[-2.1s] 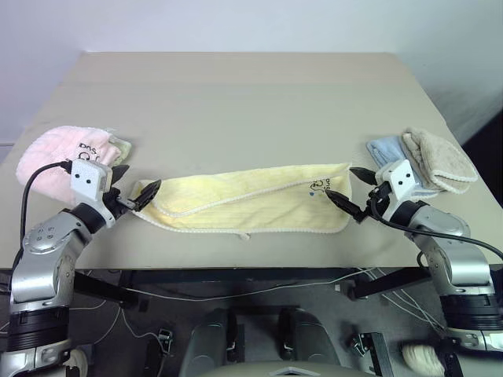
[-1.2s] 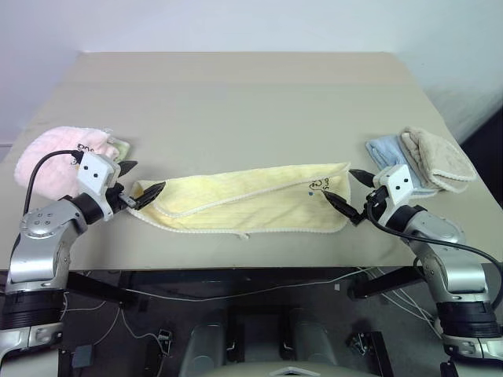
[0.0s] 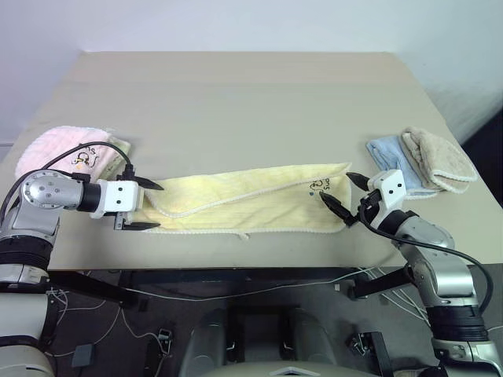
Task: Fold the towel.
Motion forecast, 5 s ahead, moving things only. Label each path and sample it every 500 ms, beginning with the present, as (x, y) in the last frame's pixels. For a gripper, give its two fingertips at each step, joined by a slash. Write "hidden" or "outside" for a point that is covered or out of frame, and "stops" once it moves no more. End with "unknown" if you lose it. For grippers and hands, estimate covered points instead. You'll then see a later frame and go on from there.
yellow towel: (245, 201) (245, 201) (245, 202) (244, 202) (243, 203) (243, 198) (243, 158) (242, 96) (251, 199) (246, 200) (242, 195)
left gripper: (164, 189)/(160, 225) (169, 202)/(165, 221) (170, 216)/(168, 220) (169, 218)/(167, 223) (168, 221)/(166, 226) (167, 199)/(166, 204) (154, 104)/(157, 108) (114, 77)/(117, 80) (127, 221)/(130, 226) (135, 196)/(139, 200) (140, 185)/(143, 188)
right gripper: (346, 174)/(319, 192) (354, 164)/(329, 187) (361, 155)/(338, 182) (350, 159)/(338, 178) (339, 163)/(338, 174) (338, 156)/(340, 160) (356, 105)/(357, 109) (387, 87)/(386, 92) (386, 199)/(387, 205) (359, 174)/(361, 179) (340, 160)/(342, 164)

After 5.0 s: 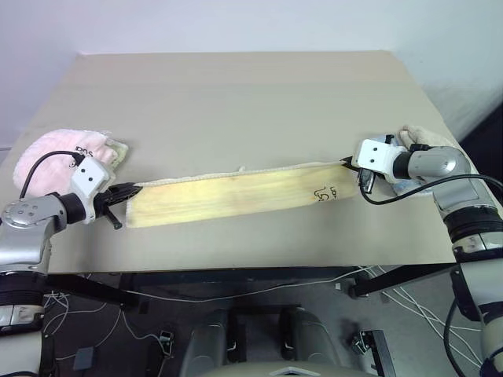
yellow towel: (242, 195) (242, 194) (242, 193) (242, 192) (240, 192) (239, 192) (262, 185) (276, 181) (255, 188) stops
left gripper: (140, 185)/(143, 188) (136, 170)/(148, 180) (129, 151)/(152, 170) (148, 149)/(172, 176) (168, 162)/(188, 191) (188, 174)/(204, 206) (191, 175)/(206, 207) (191, 174)/(207, 206) (193, 175)/(210, 207) (200, 184)/(219, 213) (211, 203)/(231, 218)
right gripper: (340, 160)/(342, 164) (348, 162)/(339, 170) (362, 164)/(341, 178) (364, 175)/(342, 180) (352, 180)/(339, 180) (340, 184)/(336, 179) (362, 168)/(360, 163) (353, 164)/(351, 162) (287, 187)/(282, 192) (290, 182)/(279, 194) (308, 154)/(300, 161)

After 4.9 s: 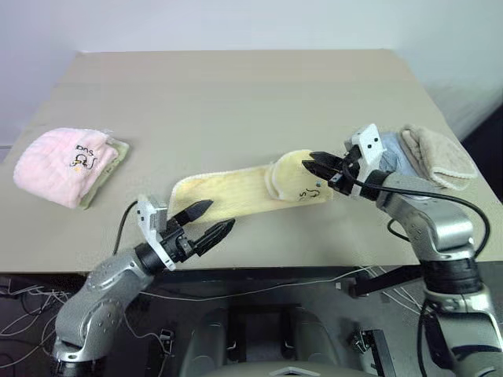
yellow towel: (255, 188) (255, 188) (255, 188) (258, 188) (247, 186) (223, 175) (245, 179) (252, 183) (260, 186) (259, 186) (258, 190)
left gripper: (213, 201)/(235, 219) (203, 210)/(215, 215) (193, 214)/(196, 208) (192, 201)/(194, 196) (171, 198)/(173, 195) (157, 144)/(159, 142) (225, 151)/(229, 152) (254, 165)/(263, 172) (283, 178)/(297, 193) (237, 150)/(258, 163) (244, 182)/(247, 185)
right gripper: (310, 154)/(302, 162) (300, 154)/(295, 159) (294, 149)/(292, 152) (297, 151)/(295, 153) (301, 169)/(299, 171) (303, 170)/(301, 173) (305, 169)/(302, 172) (308, 171)/(306, 173) (312, 172)/(310, 174) (312, 154)/(310, 156) (271, 181)/(269, 184)

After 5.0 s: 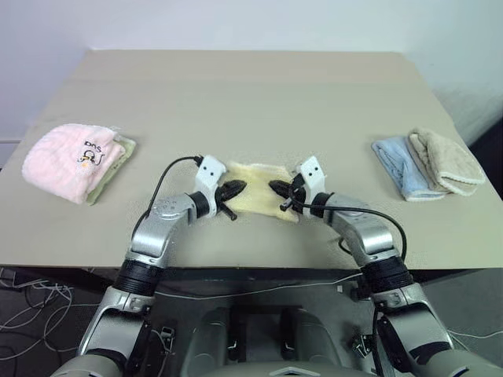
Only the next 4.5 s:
yellow towel: (258, 190) (256, 190) (252, 189) (248, 188) (246, 187) (296, 136) (450, 126) (445, 137) stops
left gripper: (244, 182)/(247, 185) (225, 155)/(228, 156) (185, 181)/(188, 183) (189, 191)/(193, 193) (195, 193)/(198, 196) (198, 193)/(201, 196) (215, 190)/(218, 192) (217, 192)/(220, 194) stops
right gripper: (271, 181)/(269, 184) (279, 171)/(277, 174) (282, 181)/(277, 176) (256, 190)/(252, 185) (258, 187)/(255, 183) (310, 135)/(308, 131) (461, 130)/(459, 123) (456, 147)/(452, 137) (472, 142)/(458, 125) (483, 136)/(456, 119)

